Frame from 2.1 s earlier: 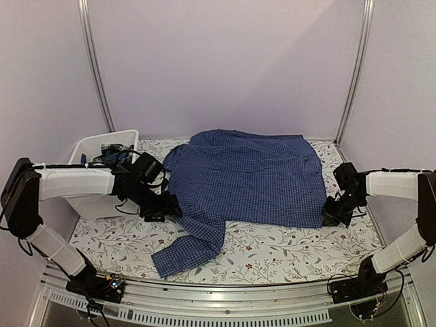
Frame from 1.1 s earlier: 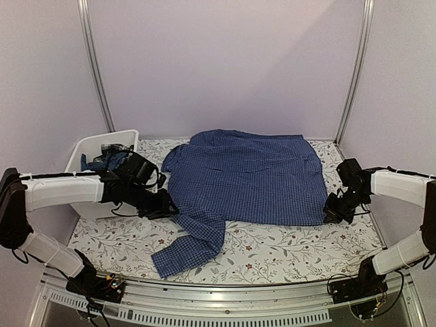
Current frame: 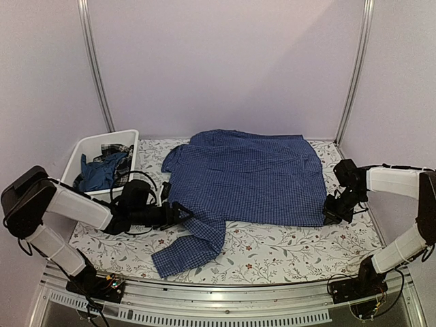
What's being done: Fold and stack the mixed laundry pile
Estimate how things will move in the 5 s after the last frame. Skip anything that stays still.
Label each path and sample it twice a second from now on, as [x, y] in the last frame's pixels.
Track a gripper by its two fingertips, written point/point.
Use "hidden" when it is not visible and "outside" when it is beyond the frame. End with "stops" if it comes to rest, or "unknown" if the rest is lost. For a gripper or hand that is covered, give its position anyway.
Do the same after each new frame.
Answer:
blue checked shirt: [238, 189] [239, 189] [239, 189] [239, 189] [239, 188] [239, 181] [241, 177] [242, 175] stops
robot's left gripper: [182, 220]/[193, 215] [186, 210]/[190, 207] [183, 218]/[192, 212] [187, 218]/[191, 216] [181, 209]/[181, 209] [177, 182]/[177, 182] [188, 158]/[188, 158] [193, 156]/[193, 156] [192, 155]/[192, 155] [179, 155]/[193, 148] [189, 175]/[205, 175]
robot's right gripper: [325, 223]/[325, 223] [325, 223]/[325, 223] [325, 222]/[325, 222] [325, 222]/[325, 223] [329, 220]/[329, 220] [332, 200]/[332, 200] [327, 183]/[327, 183] [324, 183]/[325, 183] [325, 179]/[326, 179] [324, 177]/[335, 184] [319, 192]/[328, 200]

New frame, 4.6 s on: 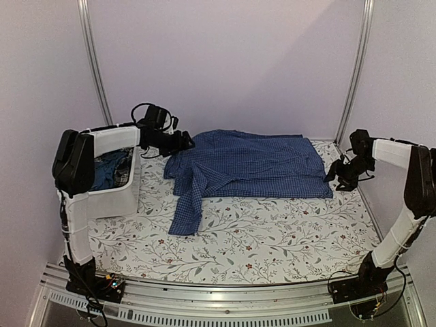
blue checked shirt: [242, 172] [242, 172] [243, 172] [243, 172] [243, 170] [243, 166] [242, 169] [241, 172] [241, 178] stops
robot's left gripper: [180, 151]/[195, 146] [180, 187]/[195, 187] [164, 190]/[178, 187] [170, 194]/[181, 190] [177, 179]/[177, 179] [167, 161]/[167, 161] [166, 167]/[166, 167] [168, 177]/[168, 177] [164, 203]/[164, 203] [157, 174]/[173, 171] [180, 188]/[191, 190]
robot's right gripper: [324, 181]/[336, 189] [318, 194]/[327, 201] [319, 194]/[325, 199] [320, 194]/[325, 198] [324, 195]/[325, 196] [330, 185]/[331, 185] [324, 183]/[340, 184] [305, 190]/[317, 191] [317, 201]/[327, 203] [318, 186]/[331, 189] [308, 183]/[322, 186]

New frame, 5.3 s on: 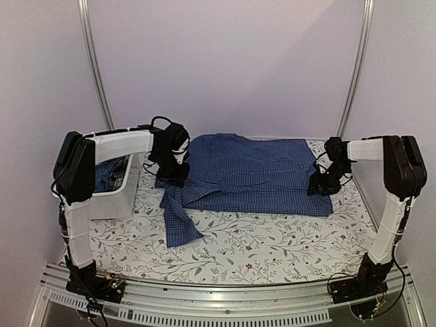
robot's left gripper: [181, 186]/[181, 186] [179, 177]/[187, 176] [168, 172]/[183, 169] [190, 177]/[205, 181] [189, 180]/[204, 185] [192, 182]/[210, 190] [189, 180]/[202, 189] [179, 182]/[195, 192] [168, 178]/[186, 182] [185, 181]/[185, 181] [183, 166]/[183, 166]
robot's right gripper: [309, 194]/[322, 195] [311, 194]/[324, 195] [311, 180]/[324, 182] [311, 189]/[323, 188] [310, 191]/[316, 191] [313, 190]/[313, 190] [314, 188]/[314, 188] [315, 188]/[315, 188] [315, 188]/[315, 188] [316, 186]/[316, 186] [319, 185]/[319, 185]

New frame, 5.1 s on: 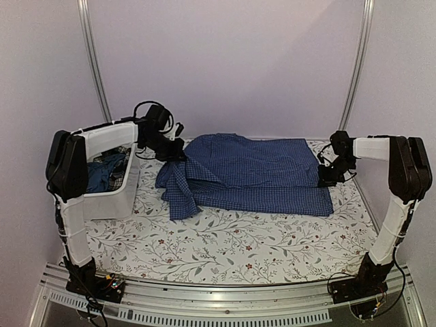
robot's left gripper: [185, 159]/[185, 159] [185, 165]/[185, 165] [170, 173]/[187, 171] [167, 200]/[185, 201] [179, 215]/[202, 217] [210, 183]/[210, 183] [231, 132]/[231, 132] [226, 127]/[227, 126] [229, 120]/[230, 119] [222, 124]/[232, 118] [196, 150]/[205, 145]
robot's right gripper: [319, 186]/[320, 186] [320, 184]/[320, 184] [313, 184]/[325, 185] [275, 171]/[286, 171] [274, 181]/[286, 181] [277, 183]/[288, 183] [280, 175]/[290, 176] [247, 139]/[256, 140] [233, 131]/[240, 130] [241, 129]/[241, 129] [236, 120]/[237, 120]

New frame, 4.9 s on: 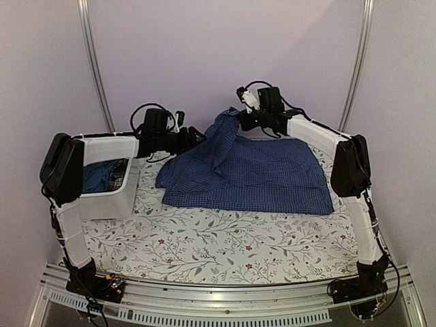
robot's left gripper: [195, 146]/[206, 139] [209, 169]/[215, 167] [214, 170]/[224, 166] [188, 168]/[198, 161] [186, 169]/[196, 162] [182, 169]/[194, 164] [175, 169]/[190, 166] [175, 172]/[189, 169] [174, 172]/[189, 169] stops
robot's right gripper: [238, 118]/[238, 118] [236, 110]/[236, 110] [231, 110]/[231, 110] [241, 154]/[242, 154] [265, 164]/[265, 164] [283, 181]/[297, 177] [288, 167]/[299, 166] [280, 194]/[294, 199] [279, 194]/[280, 195] [294, 196]/[295, 196] [296, 197]/[305, 204]

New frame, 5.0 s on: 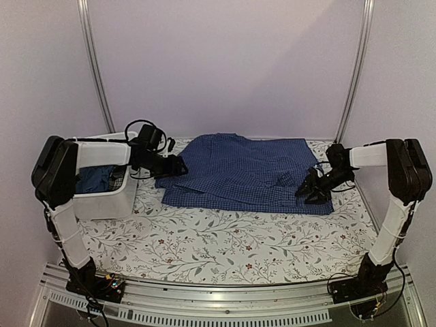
blue checked shirt: [246, 176] [246, 176] [246, 176] [246, 176] [246, 176] [246, 176] [246, 176] [246, 178] [247, 204] [247, 213] [247, 213]
robot's left gripper: [173, 174]/[188, 172] [176, 174]/[191, 172] [176, 174]/[191, 172] [176, 175]/[191, 172] [176, 176]/[191, 174] [176, 176]/[191, 174] [175, 178]/[191, 176] [174, 189]/[189, 188] [165, 213]/[180, 214] [167, 208]/[190, 212] [171, 147]/[191, 144]
robot's right gripper: [296, 194]/[305, 202] [286, 159]/[293, 164] [288, 200]/[294, 203] [295, 187]/[304, 192] [291, 195]/[296, 198] [298, 183]/[298, 183] [301, 192]/[311, 194] [301, 196]/[310, 199] [307, 224]/[316, 230] [309, 200]/[322, 209] [309, 157]/[321, 163]

